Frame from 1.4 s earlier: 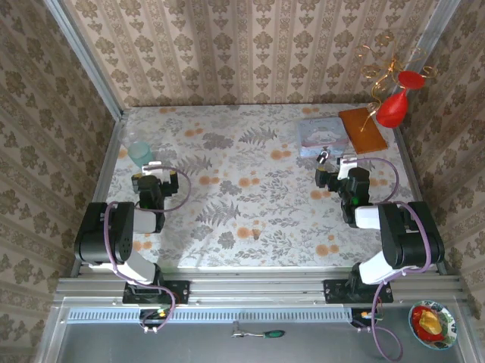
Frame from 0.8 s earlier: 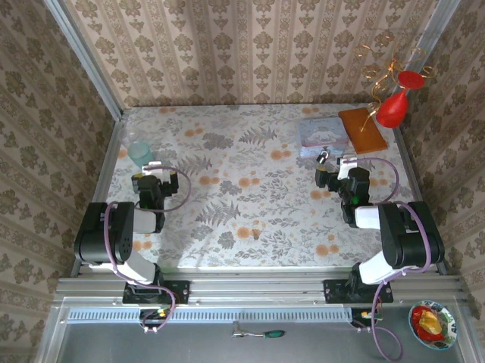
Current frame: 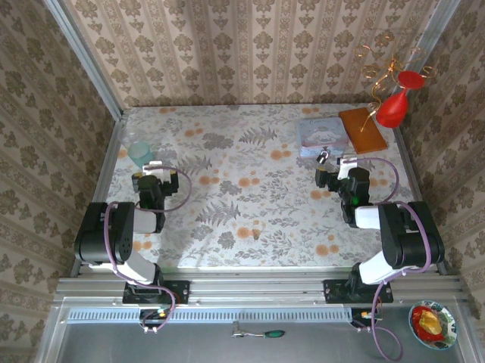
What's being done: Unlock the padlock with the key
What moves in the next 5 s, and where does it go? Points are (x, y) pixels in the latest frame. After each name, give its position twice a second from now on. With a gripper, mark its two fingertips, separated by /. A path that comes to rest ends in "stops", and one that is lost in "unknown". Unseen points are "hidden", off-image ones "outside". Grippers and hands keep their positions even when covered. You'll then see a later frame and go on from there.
small metal keys on ring: (256, 234) (256, 234) (256, 234) (256, 234) hidden hidden hidden hidden hidden (245, 200) (241, 201)
robot's left gripper: (143, 173)/(170, 171) (150, 167)/(179, 170) (133, 189)/(157, 175) (175, 207)/(199, 203) (187, 208)/(210, 209) (187, 206)/(210, 207) (188, 206)/(210, 208) (192, 204)/(214, 207) (214, 206)/(229, 219) (237, 198)/(247, 217) (242, 202)/(246, 212)
robot's right gripper: (321, 169)/(347, 167) (319, 164)/(346, 161) (346, 156)/(371, 167) (291, 201)/(314, 205) (254, 231)/(267, 232) (252, 235)/(261, 236) (257, 237)/(260, 238) (246, 225)/(247, 225) (249, 199)/(249, 199) (246, 197)/(247, 198) (242, 197)/(243, 197)

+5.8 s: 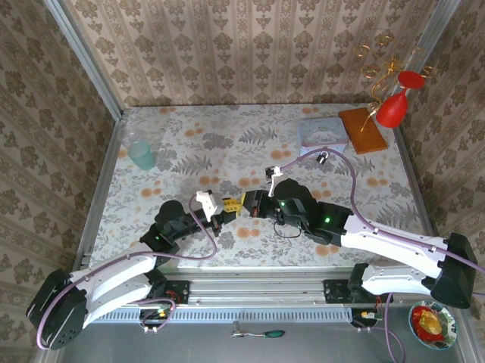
small metal keys on ring: (240, 206) (247, 213) (253, 223) (253, 226) (253, 228) (252, 230) (252, 231) (251, 232) (251, 231) (251, 222) (251, 211)
robot's left gripper: (242, 204)/(242, 204) (247, 210)/(247, 211) (253, 224)/(253, 224) (253, 226)/(253, 226) (253, 227)/(253, 227) (253, 231)/(253, 232) (253, 233)/(253, 234) (253, 235)/(253, 235) (253, 234)/(253, 235) (243, 211)/(245, 220) (246, 203)/(248, 213)
robot's right gripper: (243, 197)/(244, 197) (259, 217)/(271, 201) (254, 229)/(260, 214) (253, 229)/(256, 223) (255, 225)/(257, 220) (255, 229)/(258, 221) (254, 232)/(257, 224) (253, 234)/(254, 228) (255, 232)/(255, 231) (260, 216)/(260, 215) (259, 202)/(260, 202)

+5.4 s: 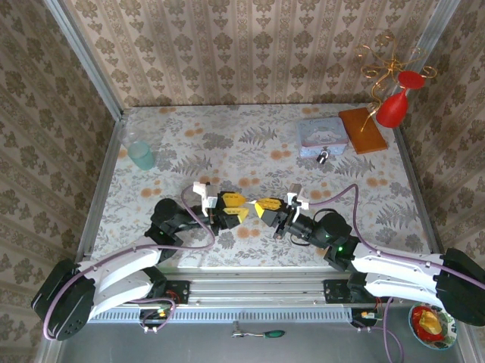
small metal keys on ring: (252, 202) (250, 204) (251, 196) (256, 195) (262, 217) (265, 223) (265, 221) (291, 208) (335, 188) (345, 192) (339, 201)
robot's left gripper: (246, 200)/(248, 209) (248, 205)/(248, 207) (247, 207)/(247, 208) (255, 193)/(255, 193) (258, 218)/(258, 218) (260, 226)/(260, 227) (260, 227)/(260, 228) (246, 175)/(255, 183) (280, 172)/(293, 176) (311, 162)/(324, 166) (310, 157)/(325, 159)
robot's right gripper: (257, 203)/(258, 203) (256, 204)/(256, 204) (254, 206)/(254, 205) (270, 213)/(282, 197) (267, 224)/(273, 212) (263, 229)/(266, 221) (264, 228)/(264, 227) (290, 203)/(291, 202) (341, 184)/(342, 184) (346, 196)/(347, 196) (342, 203)/(343, 203)

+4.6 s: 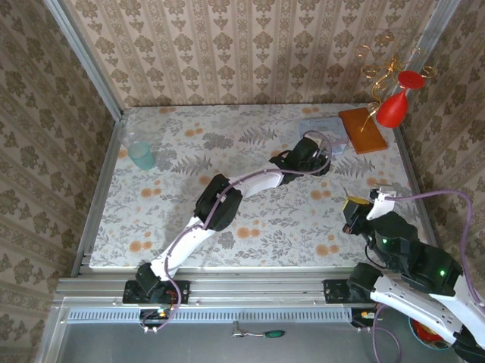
small metal keys on ring: (346, 194) (339, 202) (338, 205) (336, 205) (327, 203) (298, 207) (268, 213) (268, 225) (271, 220) (274, 218) (278, 216)
black padlock: (323, 157) hidden hidden hidden hidden hidden hidden hidden hidden hidden (257, 202)
light blue tin box: (322, 137) (321, 136) (321, 135) (319, 135) (301, 150) (268, 173) (239, 193) (253, 186) (255, 187) (255, 184) (254, 181)
robot's left gripper: (313, 160)/(326, 163) (311, 156)/(325, 159) (315, 154)/(325, 155) (318, 155)/(321, 155) (292, 166)/(295, 166) (244, 188)/(247, 188) (227, 213)/(229, 213) (253, 208)/(255, 208) (258, 207)/(260, 206) (259, 210)/(261, 209) (260, 206)/(261, 205)
robot's right gripper: (347, 198)/(348, 198) (341, 205)/(342, 205) (340, 208)/(341, 208) (339, 208)/(339, 208) (332, 208)/(332, 208) (303, 207)/(304, 207) (270, 216)/(271, 216) (271, 228)/(272, 228) (274, 223)/(274, 223) (279, 218)/(280, 218) (280, 221)/(281, 221)

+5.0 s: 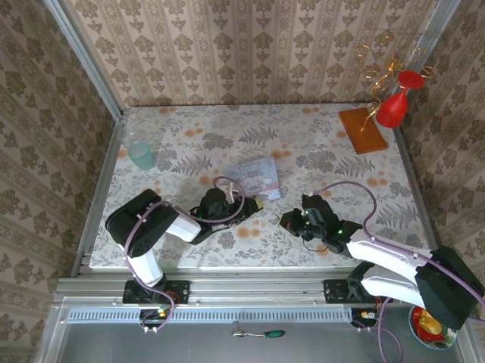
small metal keys on ring: (278, 216) (273, 215) (267, 214) (263, 211) (262, 210) stops
robot's right gripper: (280, 221)/(281, 221) (275, 221)/(276, 221) (269, 218)/(269, 219) (267, 215)/(267, 215) (264, 214)/(265, 215) (266, 215)/(266, 216) (265, 214)/(266, 215) (265, 214)/(265, 214) (266, 212)/(266, 212) stops

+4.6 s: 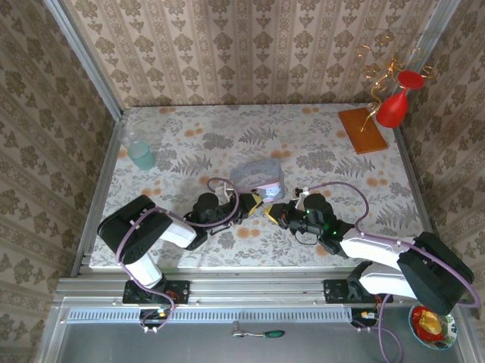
light blue tin box: (258, 181) (258, 181) (258, 181) (259, 182) (259, 184) (259, 186) (260, 187) (262, 186) stops
robot's left gripper: (260, 201)/(261, 200) (260, 201)/(261, 200) (260, 198)/(261, 197) (260, 195)/(260, 194) (260, 193)/(261, 192) (259, 191)/(260, 190) (261, 192)/(262, 191) (264, 195)/(264, 193) (265, 197)/(265, 196) (265, 199)/(266, 198) (267, 201)/(267, 200)
robot's right gripper: (267, 211)/(267, 211) (267, 210)/(267, 211) (265, 208)/(266, 208) (268, 203)/(269, 203) (268, 200)/(269, 201) (267, 200)/(267, 200) (264, 201)/(264, 201) (272, 197)/(273, 197) (273, 199)/(273, 199) (270, 201)/(271, 201) (279, 198)/(282, 201)

